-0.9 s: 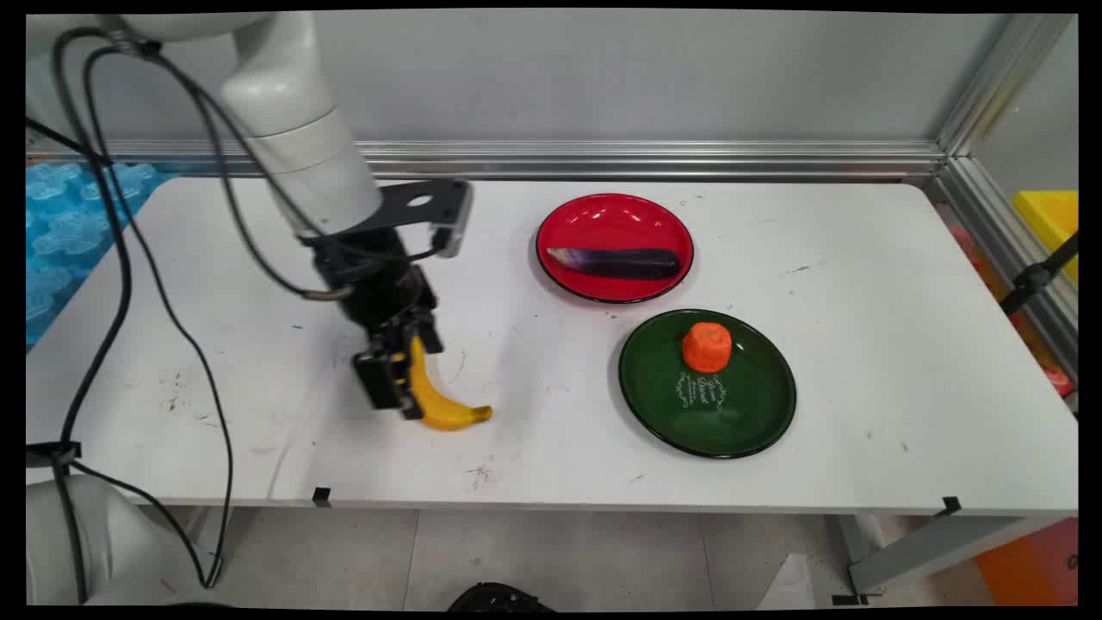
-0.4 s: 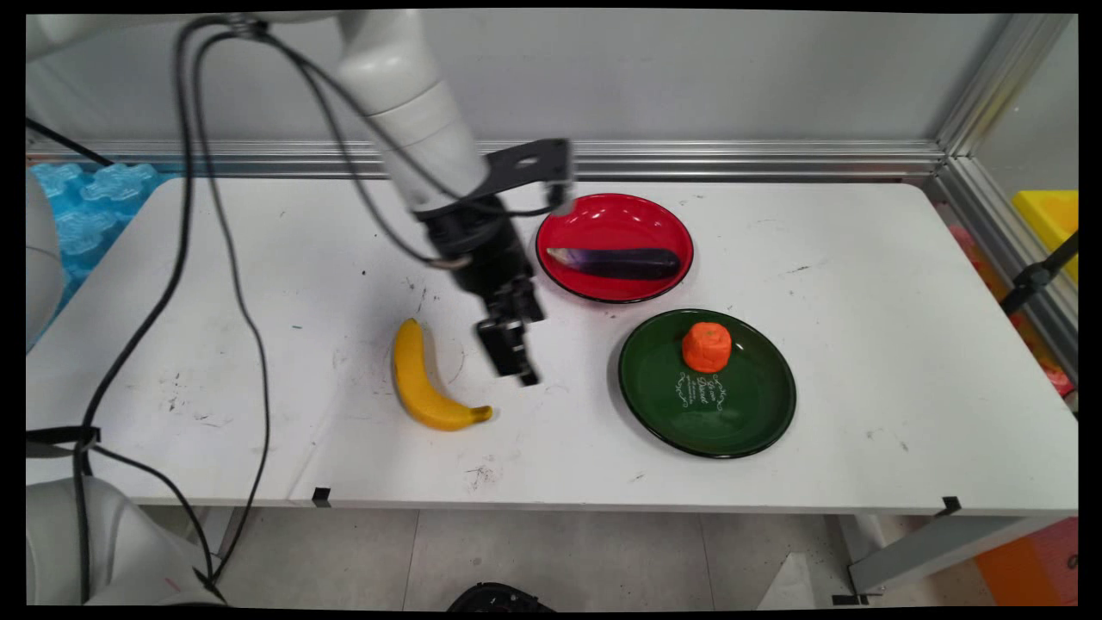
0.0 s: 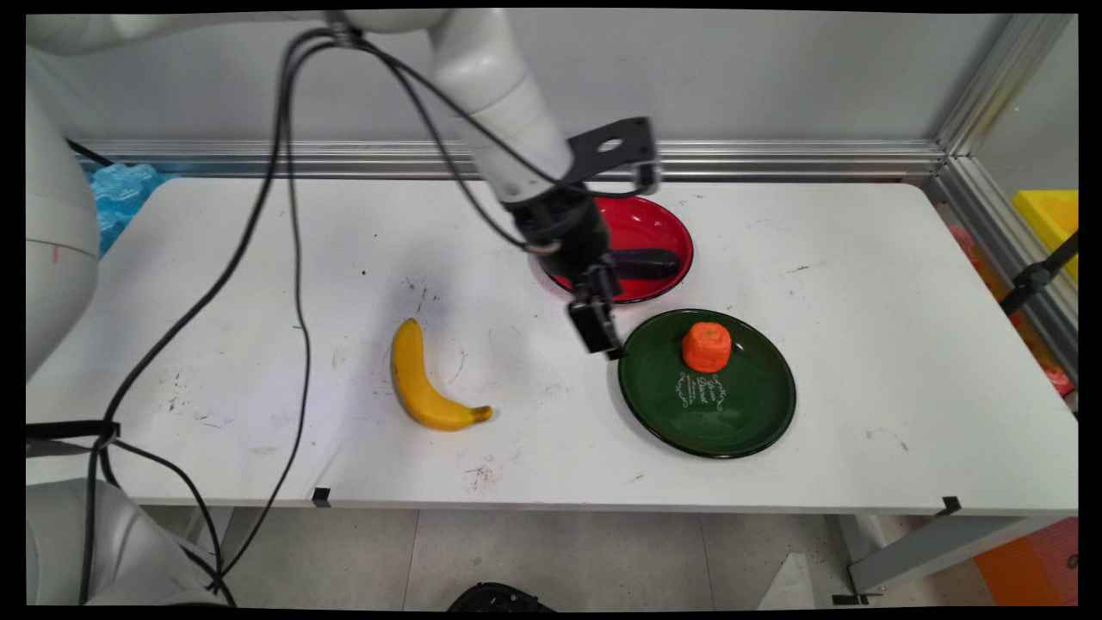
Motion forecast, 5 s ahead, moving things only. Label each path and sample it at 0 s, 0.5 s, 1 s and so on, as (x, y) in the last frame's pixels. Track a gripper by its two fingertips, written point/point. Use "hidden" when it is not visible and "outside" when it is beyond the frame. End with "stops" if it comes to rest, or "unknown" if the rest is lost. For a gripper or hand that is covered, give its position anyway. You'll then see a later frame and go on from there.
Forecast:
orange carrot piece: (706, 346) (706, 346) (706, 346) (706, 346) (706, 347) (708, 349) (713, 313) (706, 262) (672, 215) (641, 204) (628, 212)
robot gripper: (615, 353)/(613, 293) (685, 343)/(678, 283) (706, 355)/(699, 296) (710, 362)/(704, 306) (711, 369)/(706, 319) (710, 361)/(708, 332) (717, 324)/(713, 296) (711, 272)/(707, 246) (676, 224)/(674, 200) (643, 212)/(641, 190) (629, 221)/(629, 199)

